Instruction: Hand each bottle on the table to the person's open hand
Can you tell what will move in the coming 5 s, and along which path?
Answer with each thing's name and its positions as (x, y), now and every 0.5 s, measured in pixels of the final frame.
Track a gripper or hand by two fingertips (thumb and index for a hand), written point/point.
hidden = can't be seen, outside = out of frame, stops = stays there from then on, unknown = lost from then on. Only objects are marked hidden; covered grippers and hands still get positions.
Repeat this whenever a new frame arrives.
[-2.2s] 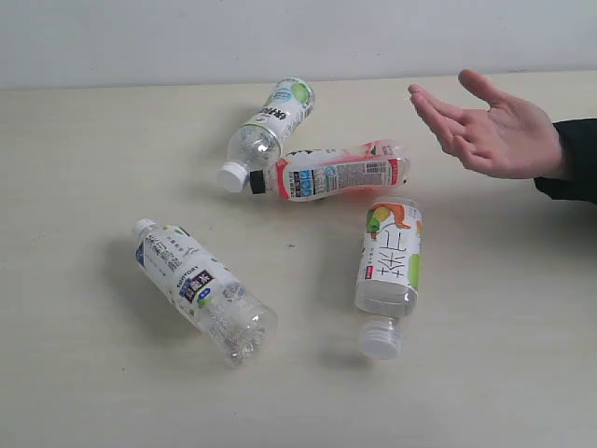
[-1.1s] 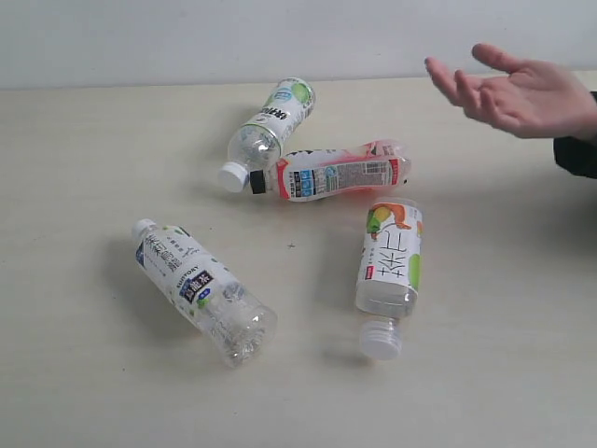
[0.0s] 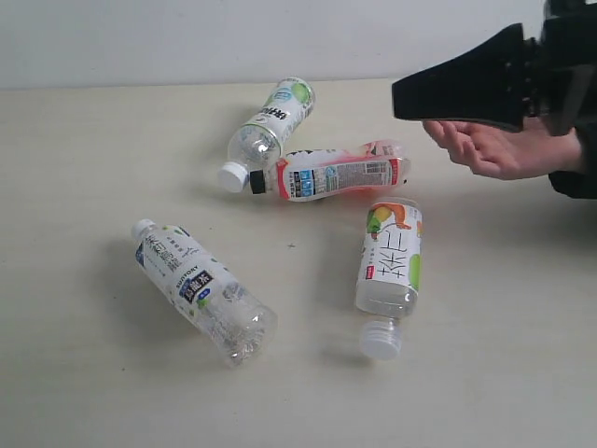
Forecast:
bottle with orange fruit label: (389, 272) (389, 272) (389, 272) (389, 272) (389, 272) (389, 272) (390, 272) (391, 273) (403, 266) (468, 192) (545, 102)
person's hand: (469, 84)/(422, 99) (494, 70)/(450, 89) (499, 57)/(454, 72) (479, 80)/(434, 99) (475, 83)/(428, 104) (467, 85)/(421, 109) (458, 88)/(411, 114) (451, 89)/(404, 117) (450, 90)/(402, 120) (449, 92)/(400, 125) (450, 96)/(399, 130)
robot's right gripper: (376, 103)/(378, 103) (210, 146)/(215, 145) (318, 37)/(323, 32) (391, 132)/(397, 130) (330, 193)/(401, 185) (357, 254)/(462, 245) (362, 262)/(459, 264) (354, 266)/(431, 267) (381, 268)/(438, 269) (376, 211)/(443, 206) (524, 75)/outside

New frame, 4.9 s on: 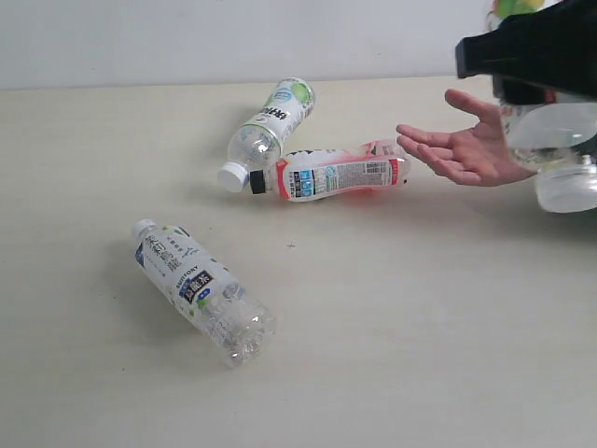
bottle with orange fruit label: (544, 99) (549, 112) (519, 147) (488, 182) (488, 181) (489, 178) (506, 165) hidden hidden hidden hidden
person's hand: (449, 94)/(398, 129) (453, 104)/(401, 135) (458, 105)/(415, 138) (462, 107)/(428, 141) (462, 106)/(429, 140) (463, 103)/(424, 140) (496, 91)/(453, 132) outside outside outside outside
robot's right gripper: (496, 83)/(585, 75) (505, 117)/(576, 102) (460, 180)/(518, 164) (459, 185)/(516, 171) (450, 187)/(528, 166) (453, 164)/(536, 142) (494, 82)/(503, 80) (423, 226)/(459, 218) (377, 324)/(406, 298) (404, 261)/(404, 261) (497, 200)/(498, 200)

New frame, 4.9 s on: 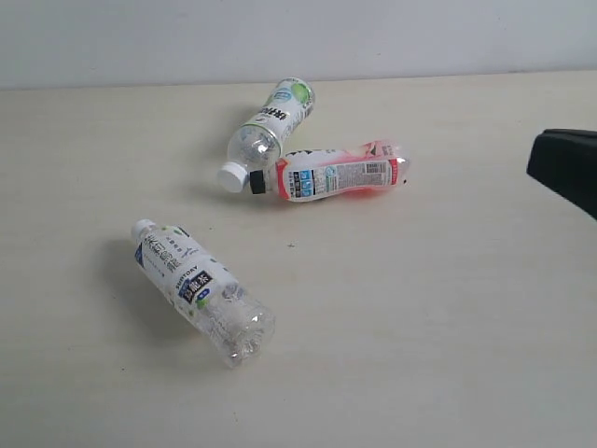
person's hand: outside outside outside (461, 60)/(396, 109) (452, 72)/(393, 117) (444, 84)/(390, 124) (442, 87)/(388, 127) stops
robot's right gripper: (484, 182)/(485, 182) (496, 265)/(497, 265) (498, 247)/(498, 247) (491, 201)/(493, 200) (293, 160)/(350, 123) (342, 186)/(373, 118) (358, 184)/(362, 116) (338, 204)/(337, 142) (335, 191)/(335, 129) (340, 198)/(340, 136) (344, 200)/(344, 141)

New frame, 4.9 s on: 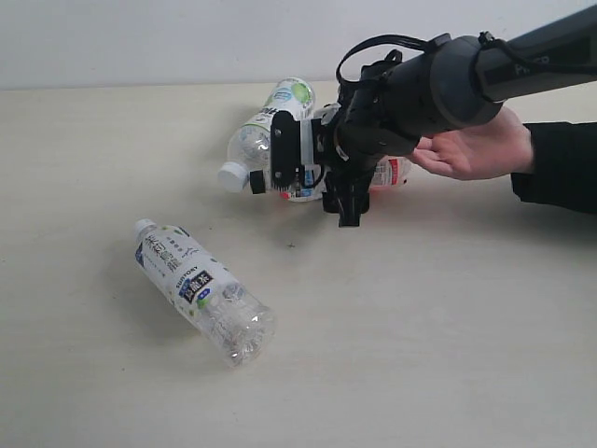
pink bottle with black cap: (335, 172) (335, 172) (335, 173) (331, 130) (337, 72) (389, 37) (486, 70) (461, 154) (454, 144) (457, 145) (460, 145)
bottle with green lime label: (269, 133) (263, 131) stops
person's hand: (443, 84)/(385, 124) (444, 83)/(386, 123) (444, 82)/(387, 121) (448, 79)/(398, 102) (445, 80)/(398, 96) (438, 85)/(388, 108) (438, 88)/(382, 118) (438, 91)/(383, 119) (443, 86)/(390, 121) (444, 86)/(392, 123) (447, 83)/(394, 125)
robot's right gripper: (343, 198)/(344, 139) (342, 191)/(345, 150) (341, 190)/(345, 150) (336, 159)/(344, 116) (327, 84)/(351, 38) (348, 24)/outside (450, 70)/(510, 48) (431, 153)/(481, 139) (430, 141)/(479, 132) (431, 142)/(480, 132) (431, 146)/(485, 132)

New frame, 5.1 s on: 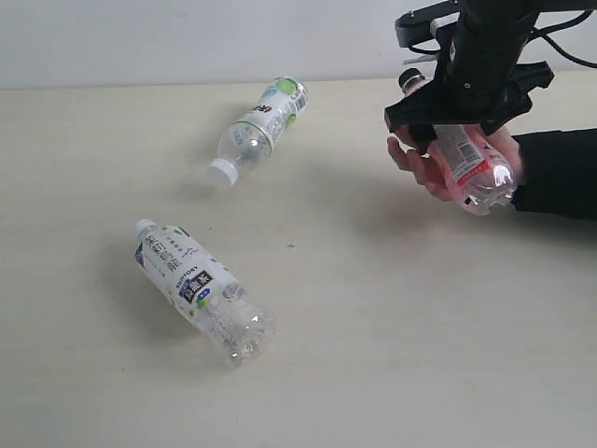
pink bottle with black cap: (461, 146) (456, 147) (453, 145) (460, 131) hidden hidden hidden hidden hidden hidden hidden
person's hand: (448, 82)/(395, 126) (449, 80)/(391, 124) (452, 74)/(392, 119) (463, 58)/(408, 105) outside outside outside outside outside (434, 91)/(374, 125) (432, 94)/(371, 129)
robot's right gripper: (426, 148)/(491, 130) (429, 138)/(509, 111) (507, 77)/(509, 76) outside outside stops

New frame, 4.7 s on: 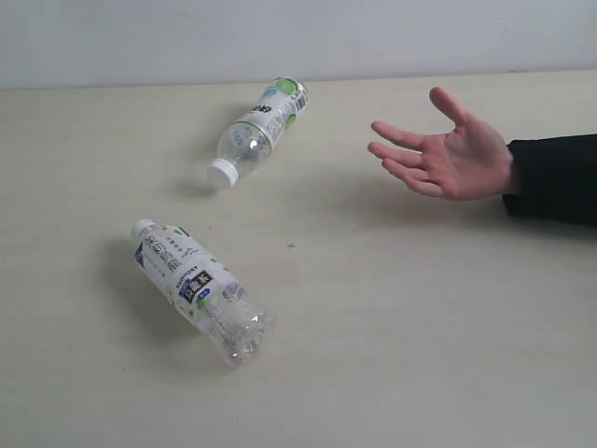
person's hand: (434, 91)/(374, 125) (430, 96)/(368, 132) (427, 100)/(364, 137) stops
robot's left gripper: outside outside outside outside outside outside outside outside outside outside (225, 64)/(259, 92)

